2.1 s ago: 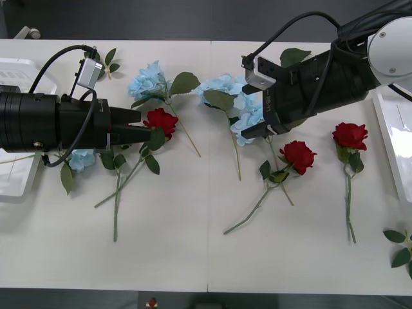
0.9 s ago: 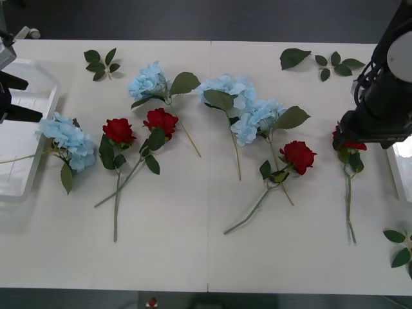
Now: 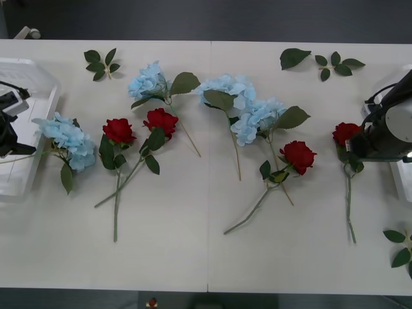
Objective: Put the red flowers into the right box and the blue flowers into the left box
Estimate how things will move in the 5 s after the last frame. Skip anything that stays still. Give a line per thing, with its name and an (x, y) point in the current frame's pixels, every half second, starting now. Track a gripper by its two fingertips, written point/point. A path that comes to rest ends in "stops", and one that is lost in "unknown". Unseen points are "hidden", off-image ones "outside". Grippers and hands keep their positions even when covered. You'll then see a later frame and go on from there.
blue hydrangea: (61, 149) (61, 148) (63, 150) (68, 152) (62, 123) (20, 79) (4, 81) (3, 99) (9, 100) (15, 100) (15, 100)
red rose: (350, 167) (350, 167) (349, 168) (348, 170) (350, 152) (390, 91) hidden hidden hidden hidden hidden
robot's left gripper: (34, 151)/(18, 123) (55, 162)/(39, 135) (68, 164)/(52, 140) (69, 165)/(65, 160) (79, 135)/(79, 134) (7, 81)/(6, 80) outside outside outside (2, 96)/outside (92, 142)/(75, 127)
robot's right gripper: (344, 158)/(380, 158) (338, 164)/(372, 164) (335, 166)/(365, 167) (345, 168)/(350, 168) (343, 158)/(343, 158) (410, 94)/(411, 94) outside outside (389, 127)/outside (343, 100)/(374, 125) (300, 149)/(338, 165)

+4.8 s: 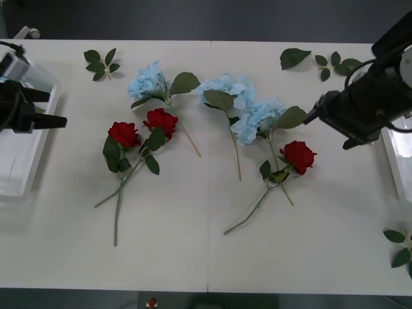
red rose: (120, 167) (120, 167) (120, 167) (119, 166) (114, 157) (129, 127) (190, 91) (234, 77) (233, 74) stops
red rose: (279, 176) (279, 176) (279, 176) (279, 176) (282, 179) (289, 175) (306, 142) (359, 100) hidden hidden (404, 130)
robot's left gripper: (69, 123)/(54, 102) (104, 166)/(86, 152) (137, 169)/(116, 156) (127, 163)/(121, 159) (123, 156)/(123, 156) (126, 122)/(126, 122) (208, 86)/(208, 87) (245, 73)/(244, 73) (243, 70)/(243, 70) stops
robot's right gripper: (305, 126)/(341, 148) (289, 165)/(325, 180) (281, 172)/(314, 186) (274, 172)/(302, 186) (289, 178)/(290, 178) (287, 172)/(288, 172) (313, 127)/(314, 127) (353, 87)/(353, 87) outside outside outside

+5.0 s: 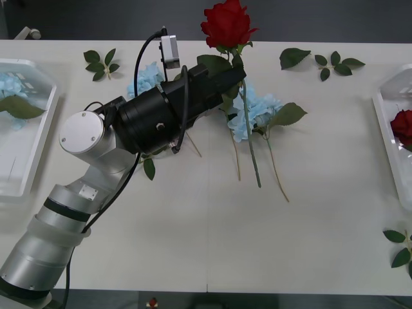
red rose: (233, 74) (231, 72) (230, 71) (230, 71) (230, 71) (229, 72) (231, 73) (261, 70) (359, 70) hidden hidden
robot's left gripper: (243, 70)/(243, 70) (238, 68)/(238, 68) (238, 66)/(238, 66) (238, 66)/(238, 66) (238, 66)/(238, 66) (238, 66)/(238, 66) (233, 66)/(229, 72) (179, 109)/(171, 114) (131, 151)/(113, 138) (141, 148)/(118, 133) (172, 115)/(144, 117)
robot's right gripper: outside (380, 102)/(399, 93) (317, 135)/(326, 126) (264, 144)/(274, 133) (230, 144)/(245, 131) (228, 137)/(232, 133) (232, 131)/(232, 131) (258, 123)/(258, 123) (391, 113)/(392, 113) outside outside

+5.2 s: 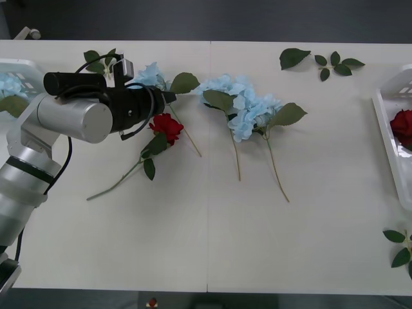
blue hydrangea: (164, 97) (161, 97) (164, 95) (172, 92) (177, 88) (176, 89) (174, 92) stops
blue hydrangea: (265, 130) (265, 130) (265, 130) (265, 130) (265, 130) (265, 130) (266, 128) (268, 124) (254, 103) (228, 72) (202, 45)
robot's left gripper: (173, 96)/(147, 107) (150, 87)/(124, 101) (164, 90)/(139, 105) (175, 95)/(150, 109) (176, 98)/(168, 104) (168, 96)/(167, 96) (143, 108)/(143, 108) (140, 115)/(131, 117) (134, 128)/(105, 108) (161, 159)/(136, 140) (168, 145)/(143, 127)
robot's right gripper: outside outside (360, 117)/(389, 117) (304, 119)/(338, 110) (262, 143)/(294, 134) (256, 146)/(286, 138) (266, 146)/(281, 142) (268, 147)/(268, 146) (280, 93)/(280, 93) (262, 81)/(262, 81) (201, 66)/(201, 66)

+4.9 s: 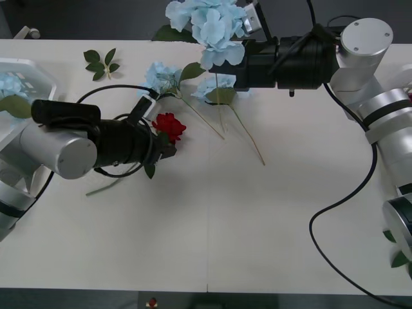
blue hydrangea: (207, 46) (183, 37) (178, 36) (178, 36) (176, 36) (152, 40) (23, 42) hidden hidden hidden hidden
robot's left gripper: (173, 149)/(148, 130) (158, 154)/(141, 135) (201, 125)/(181, 110) (199, 105)/(192, 99) (195, 102)/(195, 102) (162, 107)/(162, 107) (29, 108)/(28, 108) outside outside outside (74, 142)/(52, 123)
robot's right gripper: (208, 64)/(208, 64) (177, 54)/(177, 53) (167, 56)/(167, 55) (167, 56)/(167, 56) (166, 57)/(167, 56) (175, 71)/(185, 59) (229, 101)/(238, 86) (260, 110)/(278, 94) (248, 115)/(269, 104) (241, 120)/(263, 109) (229, 119)/(251, 108)

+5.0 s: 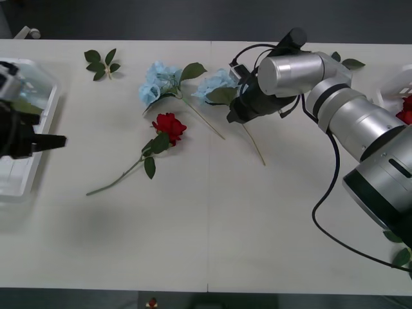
blue hydrangea: (228, 102) (228, 102) (227, 102) (227, 102) (234, 73) (236, 46) (195, 39) (180, 36) (172, 33) (163, 31) (147, 32)
robot's left gripper: (74, 142)/(52, 123) (157, 163)/(135, 143) (154, 155)/(135, 139) (141, 152)/(139, 150) (142, 151)/(141, 150) (126, 131)/(121, 129) (163, 140)/(148, 126) (190, 133)/(176, 115) (190, 120)/(183, 114) (195, 110)/(195, 110) (182, 111)/(182, 111)
robot's right gripper: (229, 119)/(251, 108) (229, 118)/(248, 107) (229, 121)/(242, 114) (236, 117)/(236, 117) (241, 90)/(241, 90) (240, 71)/(240, 71) (195, 61)/(195, 61) (163, 61)/(163, 61) (161, 58)/(161, 58) (161, 57)/(161, 57) (161, 55)/(161, 54)

